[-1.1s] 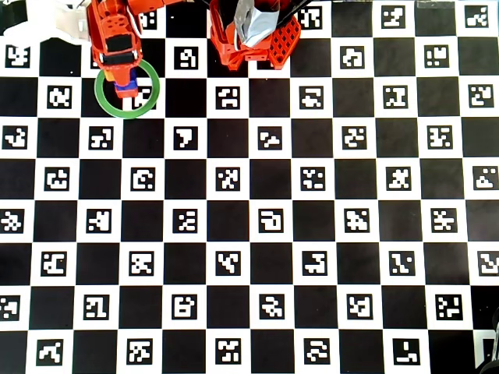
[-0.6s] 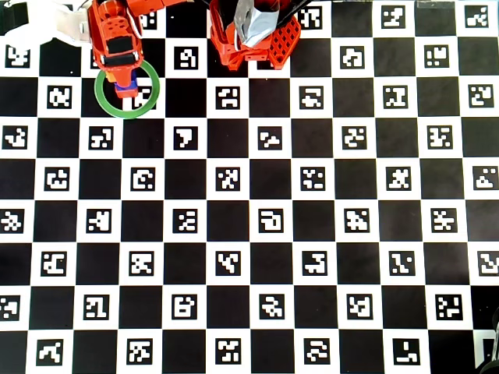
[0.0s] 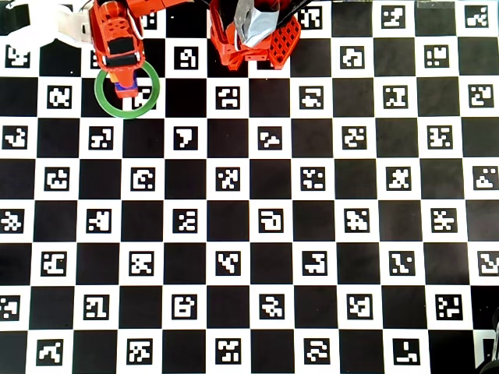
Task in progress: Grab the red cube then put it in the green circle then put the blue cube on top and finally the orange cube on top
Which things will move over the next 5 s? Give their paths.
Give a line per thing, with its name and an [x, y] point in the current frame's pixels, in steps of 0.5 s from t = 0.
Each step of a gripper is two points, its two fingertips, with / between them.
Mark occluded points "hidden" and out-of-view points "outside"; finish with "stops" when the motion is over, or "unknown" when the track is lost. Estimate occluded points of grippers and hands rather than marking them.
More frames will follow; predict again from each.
red robot gripper: [127, 87]/[122, 65] [129, 95]/[122, 65] [127, 100]/[120, 62] [123, 114]/[121, 74] [171, 121]/[168, 94] [233, 127]/[227, 116] [248, 129]/[241, 124] [253, 131]/[245, 130] [254, 136]/[246, 136] stops

